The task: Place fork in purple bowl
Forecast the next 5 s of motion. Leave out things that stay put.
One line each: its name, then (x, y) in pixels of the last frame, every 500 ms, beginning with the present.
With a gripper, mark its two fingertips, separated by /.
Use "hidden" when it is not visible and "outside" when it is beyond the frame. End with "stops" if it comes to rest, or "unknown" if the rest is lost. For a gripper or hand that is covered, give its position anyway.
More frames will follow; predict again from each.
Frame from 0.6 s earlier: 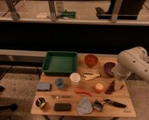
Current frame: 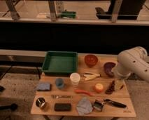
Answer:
robot's right gripper: (116, 88)/(112, 71) (116, 88)/(112, 71) (116, 88)/(112, 71) (116, 88)/(112, 71) (106, 92)/(101, 74) (98, 94)/(93, 77) (91, 97)/(86, 79) (84, 99)/(79, 81) (79, 99)/(74, 82) (76, 99)/(72, 82) (74, 99)/(70, 82)

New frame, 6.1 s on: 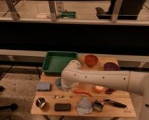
robot's right gripper: (66, 99)/(61, 83) (64, 98)/(60, 82) (65, 98)/(61, 81) (64, 99)/(61, 83) (63, 98)/(60, 86) (62, 99)/(59, 87) (60, 98)/(57, 89) (58, 101)/(55, 90) (57, 102)/(55, 91) (58, 101)/(56, 91) (59, 101)/(58, 91)

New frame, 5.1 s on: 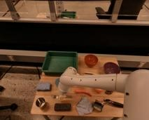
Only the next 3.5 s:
metal fork: (62, 97) (62, 97) (62, 96) (62, 96) (62, 96) (66, 93) (70, 88) (72, 86)
robot's right gripper: (60, 100)/(58, 91) (61, 99)/(59, 91) (61, 99)/(60, 91) (61, 98)/(60, 93) (61, 95)/(60, 95) (63, 93)/(63, 92) (69, 87)/(69, 86) (70, 83)/(70, 81)

